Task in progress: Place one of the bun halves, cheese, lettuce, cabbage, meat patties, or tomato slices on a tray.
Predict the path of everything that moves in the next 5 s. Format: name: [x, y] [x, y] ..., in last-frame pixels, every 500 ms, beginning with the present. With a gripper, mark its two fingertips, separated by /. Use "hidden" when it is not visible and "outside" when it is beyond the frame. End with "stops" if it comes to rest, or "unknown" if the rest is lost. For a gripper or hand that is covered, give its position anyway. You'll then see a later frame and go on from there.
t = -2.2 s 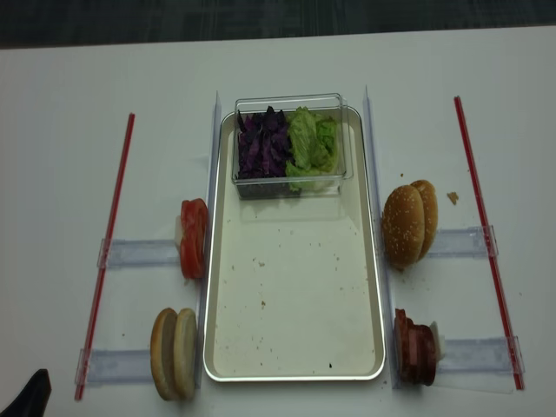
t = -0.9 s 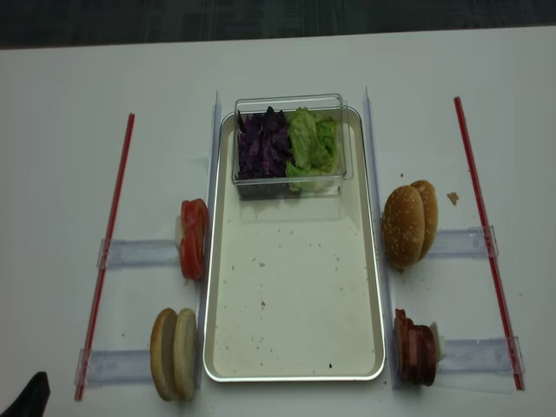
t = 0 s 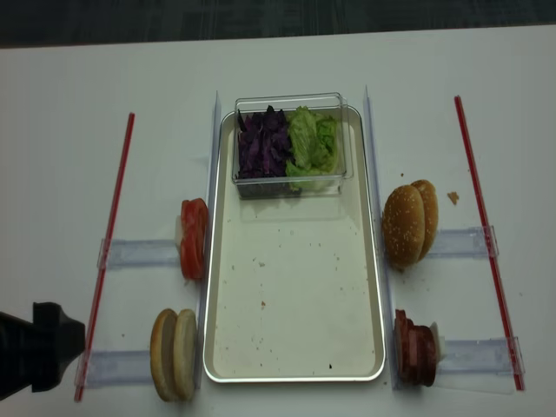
black robot gripper: [83, 324]/[85, 334] [82, 320]/[86, 329] [77, 322]/[82, 331] [89, 325]/[97, 336] [124, 338]/[139, 348] [161, 351]/[189, 359] [165, 333]/[206, 339] [170, 330]/[215, 332] [178, 344]/[224, 344] [172, 335]/[216, 335] [171, 356]/[210, 356]

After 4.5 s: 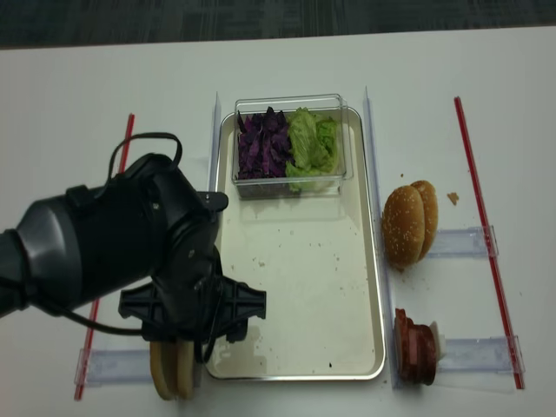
plain bottom bun half: [184, 354] [182, 358] [184, 359] [184, 358] [181, 355] [184, 305] [205, 278] [245, 263] [281, 254] [291, 261] [291, 263]
black robot gripper: [172, 334]/[215, 334] [171, 356]/[210, 356] [175, 355]/[198, 356] [177, 353]/[190, 354] [173, 351]/[187, 352] [176, 297]/[190, 299] [196, 271]/[212, 275] [236, 261]/[253, 263] [271, 256]/[289, 254] [280, 264]/[297, 263] [279, 268]/[295, 267]

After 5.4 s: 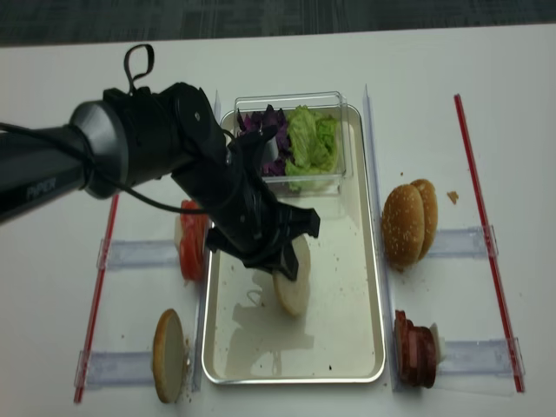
plain bottom bun half: [292, 275] [292, 268] [288, 270] [290, 269] [291, 270] [287, 276] [282, 296] [298, 310] stops
black robot gripper: [279, 279]/[295, 279] [279, 272]/[295, 273] [275, 275]/[292, 275] [273, 275]/[295, 274] [268, 279]/[298, 275] [266, 281]/[296, 275] [265, 281]/[296, 276] [264, 280]/[294, 275] [263, 271]/[293, 266] [263, 234]/[294, 229] [262, 171]/[296, 165]

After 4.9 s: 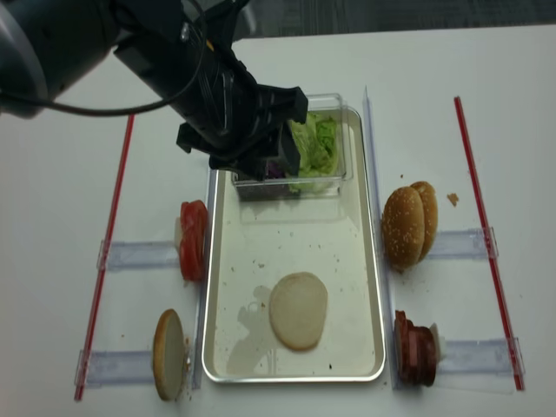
black robot gripper: [263, 181]/[297, 175] [245, 146]/[283, 144] [209, 140]/[257, 146] [176, 127]/[236, 141] [155, 118]/[217, 130] [122, 108]/[186, 113] [91, 105]/[156, 108] [60, 102]/[126, 104] [29, 99]/[96, 100] [17, 162]/[83, 166] [12, 249]/[64, 258]

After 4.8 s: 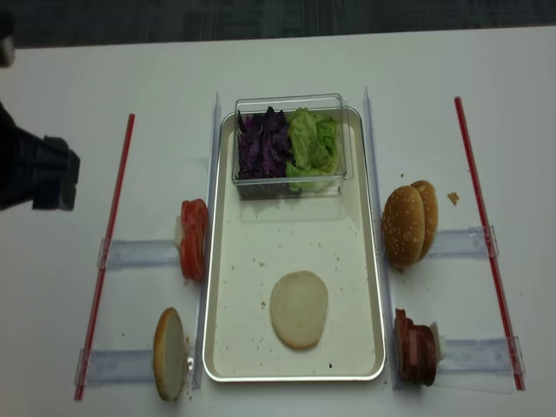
black robot gripper: [9, 200]/[72, 208] [18, 318]/[52, 329] [32, 347]/[53, 356] [45, 375]/[52, 381] [27, 384]/[34, 386] [19, 388]/[26, 390] [19, 374]/[26, 376] [20, 369]/[27, 370] stops

